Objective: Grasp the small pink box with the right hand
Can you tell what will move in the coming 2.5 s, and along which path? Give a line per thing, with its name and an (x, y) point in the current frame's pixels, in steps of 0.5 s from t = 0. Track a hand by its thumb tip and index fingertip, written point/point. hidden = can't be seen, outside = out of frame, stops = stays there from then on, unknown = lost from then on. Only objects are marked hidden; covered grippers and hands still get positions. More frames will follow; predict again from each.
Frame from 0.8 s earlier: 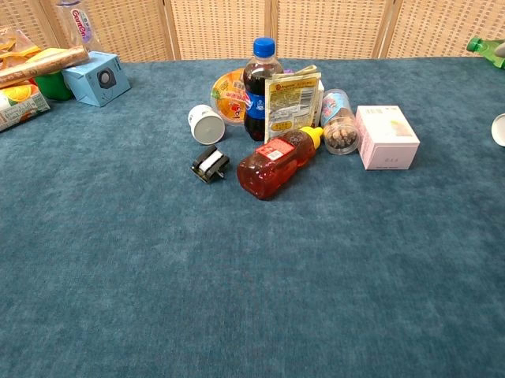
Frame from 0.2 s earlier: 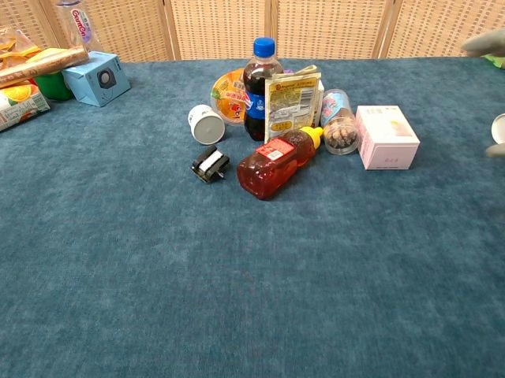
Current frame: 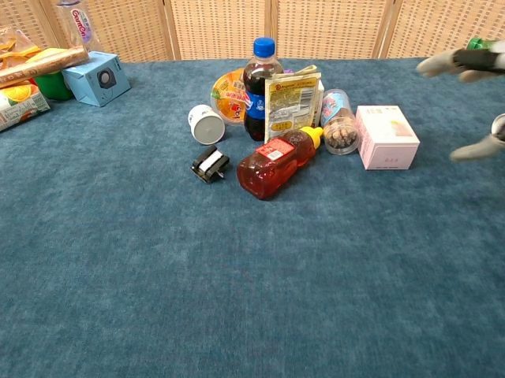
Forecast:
small pink box: (386, 138) (386, 138) (386, 138) (386, 138) (395, 116) (403, 98)
right robot hand: (451, 157)/(418, 69) (414, 146)/(383, 74) (396, 157)/(366, 89) (388, 157)/(363, 90) (398, 134)/(375, 72) (406, 115)/(385, 57)

